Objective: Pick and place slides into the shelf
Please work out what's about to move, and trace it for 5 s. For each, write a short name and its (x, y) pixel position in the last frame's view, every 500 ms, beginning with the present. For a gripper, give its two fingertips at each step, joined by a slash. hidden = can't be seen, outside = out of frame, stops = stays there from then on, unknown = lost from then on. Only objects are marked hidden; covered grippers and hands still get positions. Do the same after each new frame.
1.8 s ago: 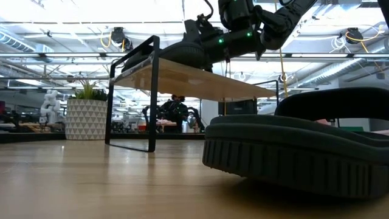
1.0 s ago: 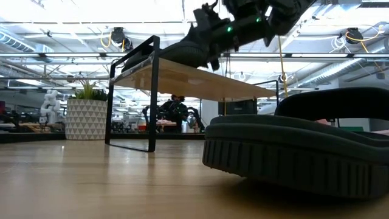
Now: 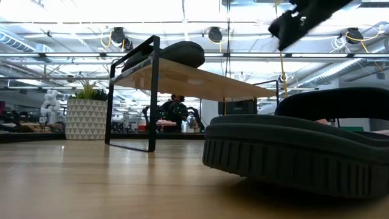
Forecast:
robot's left gripper: outside outside outside (303, 5)/outside (305, 42)/(312, 42) (315, 72)/(321, 77) (313, 85)/(319, 90) (319, 85)/(326, 91) (325, 81)/(333, 87) (323, 84)/(330, 90) (321, 99)/(328, 107)
robot's right gripper: (302, 33)/(282, 49) (332, 53)/(309, 67) (341, 58)/(318, 71) (341, 58)/(318, 71) (340, 58)/(316, 70) (335, 56)/(312, 69) (334, 55)/(311, 68) (327, 51)/(305, 65) stops

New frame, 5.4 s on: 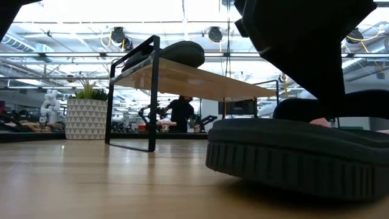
black slide sandal: (313, 147) (316, 143) (317, 145) (320, 145) (324, 142) (328, 142) (333, 141) (336, 123) (356, 88) (339, 3) (267, 0)
robot's left gripper: (328, 93)/(336, 100) (324, 89)/(331, 96) (321, 94)/(327, 101) (321, 94)/(327, 101) (318, 103)/(323, 113) (324, 95)/(330, 105) (317, 98)/(322, 108) (319, 95)/(323, 103) (326, 81)/(326, 81) outside outside
robot's right gripper: (326, 50)/(304, 64) (322, 48)/(301, 62) (322, 48)/(301, 62) (321, 47)/(300, 62) (321, 47)/(299, 61) (317, 45)/(296, 60) (314, 42)/(293, 57) (314, 43)/(293, 57) (314, 43)/(293, 57) (287, 50)/(273, 57) outside/(252, 0)

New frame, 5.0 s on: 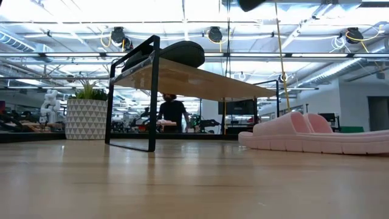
black slide sandal: (267, 0) (234, 0) (225, 1) (218, 3) (218, 4) (218, 6) (218, 7) (220, 10) (227, 10) (232, 11) (235, 15)
robot's left gripper: outside outside (205, 8)/(205, 8) outside (210, 1)/(210, 1) (209, 2)/(209, 2) (209, 3)/(209, 3) (214, 5)/(214, 5) (219, 5)/(219, 5) (220, 5)/(220, 5) outside
robot's right gripper: outside/(252, 0) outside outside outside outside outside outside (225, 2)/(232, 7) (228, 11)/(236, 13) (232, 13)/(233, 13) (236, 14)/(236, 14)

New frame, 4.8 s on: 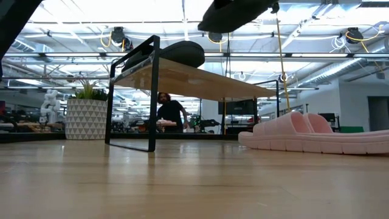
black slide sandal: (235, 11) (233, 20) (216, 29) (196, 46) (197, 52) (198, 58) stops
robot's left gripper: outside/(222, 1) outside outside outside outside outside stops
robot's right gripper: (234, 14)/(234, 14) (235, 18)/(235, 18) (213, 27)/(213, 27) (194, 46)/(194, 46) (189, 64)/(189, 64) (190, 70)/(190, 70) (189, 71)/(189, 71) (189, 71)/(189, 71) (189, 72)/(189, 72) (188, 73)/(189, 73) (187, 77)/(191, 78)

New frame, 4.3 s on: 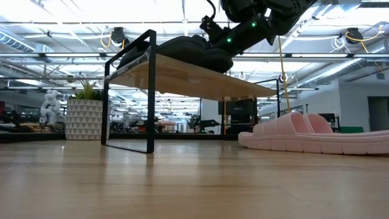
robot's right gripper: (188, 72)/(189, 72) (186, 75)/(189, 76) (188, 74)/(194, 75) (190, 74)/(196, 75) (192, 69)/(198, 71) (196, 70)/(201, 71) (208, 56)/(213, 58) (243, 45)/(242, 51) (323, 75)/(315, 80) (348, 115)/(342, 118) (337, 102)/(337, 103)

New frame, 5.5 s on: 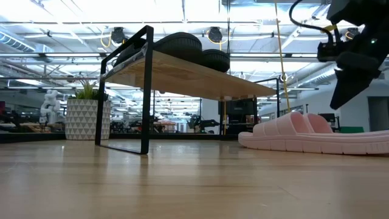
pink slide sandal: (316, 136) (316, 136) (316, 136) (316, 136) (316, 136) (312, 136) (308, 136) (305, 136) (305, 136) (305, 136) (301, 135)
robot's right gripper: (332, 107)/(333, 107) (326, 118)/(330, 118) (326, 124)/(331, 125) (333, 113)/(337, 121) (311, 89)/(310, 99) (309, 104)/(304, 109) (297, 107)/(292, 110) (297, 103)/(291, 104) (288, 115)/(283, 114) (286, 118)/(281, 116) (280, 128)/(277, 125)

